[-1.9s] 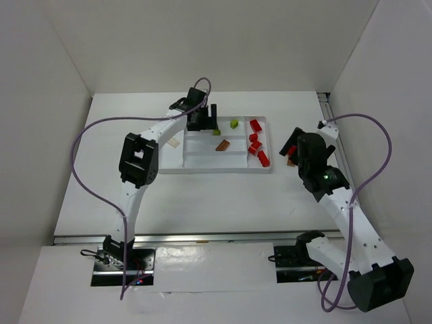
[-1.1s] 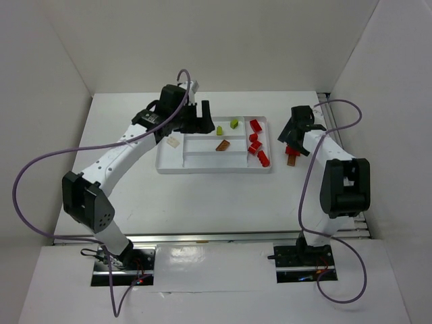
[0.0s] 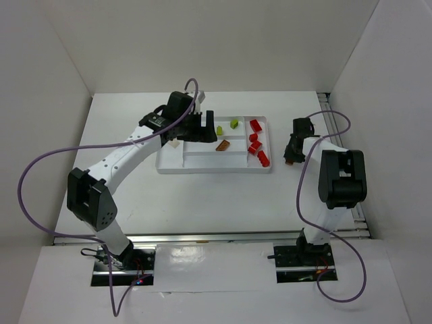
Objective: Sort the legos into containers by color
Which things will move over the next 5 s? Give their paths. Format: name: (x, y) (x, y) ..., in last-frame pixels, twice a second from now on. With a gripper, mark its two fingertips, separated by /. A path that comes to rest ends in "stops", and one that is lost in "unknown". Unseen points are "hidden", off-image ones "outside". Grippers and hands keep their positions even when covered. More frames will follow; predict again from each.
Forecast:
blue lego brick: hidden (286, 113) (253, 127) (241, 138) (240, 141) (240, 142) (240, 142) (235, 144) (222, 145) (214, 153) (215, 161)
wide red lego brick: hidden (285, 122) (257, 137) (247, 147) (245, 150) (244, 151) (243, 153) (244, 154) (251, 153) stops
brown lego plate: (290, 159) (284, 135) (259, 149) (251, 160) (249, 162) (249, 163) (249, 164) (249, 166) hidden hidden hidden
robot's left gripper: (196, 137)/(216, 139) (191, 123)/(210, 123) (216, 118)/(229, 117) (224, 141)/(237, 139) (231, 142)/(242, 140) (236, 144)/(242, 143) (241, 146)/(242, 146) (237, 145)/(238, 145) (219, 141)/(221, 141) (212, 157)/(214, 157) (207, 156)/(223, 154)
robot's right gripper: (288, 159)/(293, 160) (280, 133)/(286, 135) (251, 149)/(257, 148) (246, 159)/(252, 157) (244, 162)/(250, 160) (244, 163)/(250, 161) (243, 165)/(249, 162) (244, 166)/(250, 164) (253, 164)/(260, 162) stops

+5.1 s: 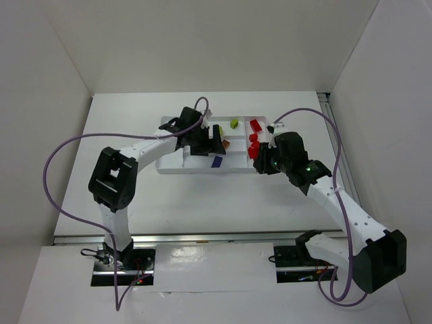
wide red lego brick: (254, 153) (254, 153) (244, 164) (244, 164) (244, 164) (245, 164) (247, 163) (240, 151) (213, 138) (190, 129) (186, 129)
brown lego plate: hidden hidden (248, 176) (248, 176) (249, 175) (250, 175) (253, 174) (254, 171) (235, 157) (211, 140) (209, 144)
robot's left gripper: (208, 154)/(224, 152) (225, 141)/(238, 144) (228, 145)/(240, 148) (232, 159)/(243, 159) (238, 161)/(244, 161) (242, 164)/(244, 164) (244, 163)/(246, 163) (235, 152)/(238, 151) (190, 130)/(193, 129) (182, 130)/(185, 129) (181, 130)/(184, 129)
robot's right gripper: (254, 164)/(262, 163) (253, 165)/(261, 164) (244, 175)/(250, 173) (243, 175)/(249, 173) (244, 175)/(250, 173) (245, 175)/(251, 173) (247, 174)/(254, 172) (253, 173)/(260, 172) (240, 153)/(247, 153) (209, 139)/(215, 139) (201, 136)/(217, 135)

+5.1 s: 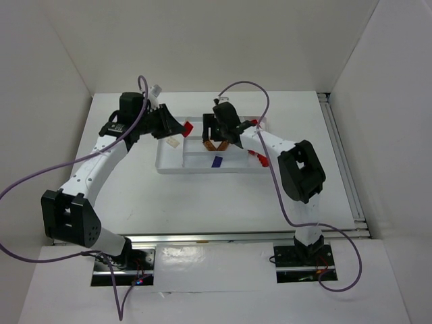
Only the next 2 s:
wide red lego brick: (186, 129) (227, 124) (254, 120) (254, 133) (254, 135)
robot's left gripper: (182, 131)/(185, 130) (223, 124)/(226, 124) (251, 121)/(253, 120) (249, 124)/(260, 118) (240, 118)/(253, 115)
robot's right gripper: (203, 136)/(219, 135) (265, 135)/(284, 142) (279, 146)/(298, 156) (281, 150)/(301, 161) (283, 147)/(304, 160)

